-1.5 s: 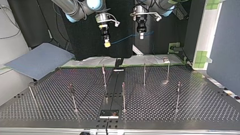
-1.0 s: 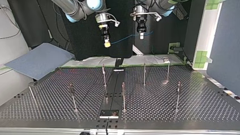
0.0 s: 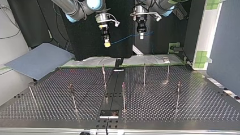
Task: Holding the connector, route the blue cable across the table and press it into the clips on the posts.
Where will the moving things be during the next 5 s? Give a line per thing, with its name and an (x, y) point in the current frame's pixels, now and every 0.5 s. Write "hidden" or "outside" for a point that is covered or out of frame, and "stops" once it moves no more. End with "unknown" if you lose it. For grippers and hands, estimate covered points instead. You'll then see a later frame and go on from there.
blue cable with connector: (138, 35) (138, 35) (138, 35) (138, 35) (138, 35) (139, 35) (140, 32) (141, 29) (142, 28) (145, 34) (149, 45)
robot's left gripper: (142, 38) (142, 38) (142, 38) (142, 38) (142, 38) (141, 38) (141, 38) (146, 31) (146, 30) (149, 37) (160, 50)
robot's right gripper: (108, 45) (108, 45) (108, 45) (108, 45) (108, 45) (110, 42) (111, 40) (111, 40) (111, 40) (116, 48) (117, 55)

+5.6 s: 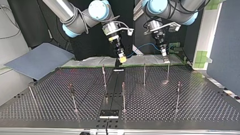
blue cable with connector: (153, 45) (159, 48) (169, 58) (173, 69) (173, 77) (173, 80) (172, 83) (172, 85) (172, 85) (172, 83) (171, 83)
robot's left gripper: (165, 55) (172, 58) (189, 63) (193, 76) (194, 86) (195, 91) (195, 93) (194, 98) (196, 94) (193, 90) (185, 80)
robot's right gripper: (123, 59) (128, 65) (135, 71) (140, 77) (141, 80) (138, 83) (136, 85) (136, 88) (135, 87) (135, 86) (136, 85)

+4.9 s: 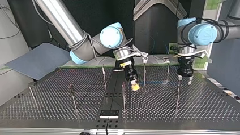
blue cable with connector: (171, 83) (171, 83) (169, 83) (169, 83) (168, 83) (168, 83) (167, 81) (165, 72) (165, 68) (167, 70) (168, 72)
robot's left gripper: (186, 82) (186, 78) (176, 76) (174, 84) (171, 90) (170, 91) (169, 87) (164, 75) (158, 68) (154, 64) (153, 64)
robot's right gripper: (136, 85) (135, 85) (134, 85) (134, 85) (134, 85) (134, 85) (134, 84) (133, 76) (130, 69) (129, 64) (126, 63)

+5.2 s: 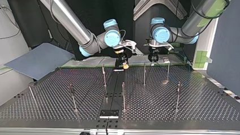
blue cable with connector: (168, 73) (168, 80) (168, 82) (168, 84) (168, 85) (167, 86) (165, 86) stops
robot's left gripper: (153, 65) (154, 69) (154, 74) (156, 76) (155, 72) (153, 65) (146, 59) (134, 59) (131, 67) (133, 72) (136, 72)
robot's right gripper: (126, 64) (123, 67) (119, 69) (118, 71) (118, 71) (119, 70) (118, 71) (116, 71) stops

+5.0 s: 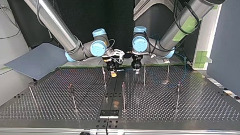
blue cable with connector: (164, 85) (163, 84) (162, 81) (160, 79) (157, 79) (155, 79) (153, 81) (151, 83) (151, 83) (150, 80) (149, 82)
robot's left gripper: (136, 72) (137, 72) (137, 73) (138, 76) (140, 81) (138, 82) (135, 86) (135, 89) (136, 90) (134, 84) (134, 88)
robot's right gripper: (115, 73) (115, 72) (113, 75) (108, 78) (98, 81) (96, 82) (95, 82) (90, 85) (91, 85) (86, 85) (84, 84)

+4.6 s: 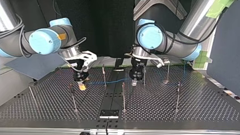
blue cable with connector: (149, 80) (149, 83) (148, 88) (148, 88) (149, 82) (149, 76) stops
robot's left gripper: (134, 85) (134, 90) (134, 98) (136, 97) (139, 88) (135, 75) (129, 71) (118, 76) (111, 82) (107, 91) (109, 95)
robot's right gripper: (85, 84) (84, 84) (80, 85) (79, 85) (80, 85) (80, 88) stops

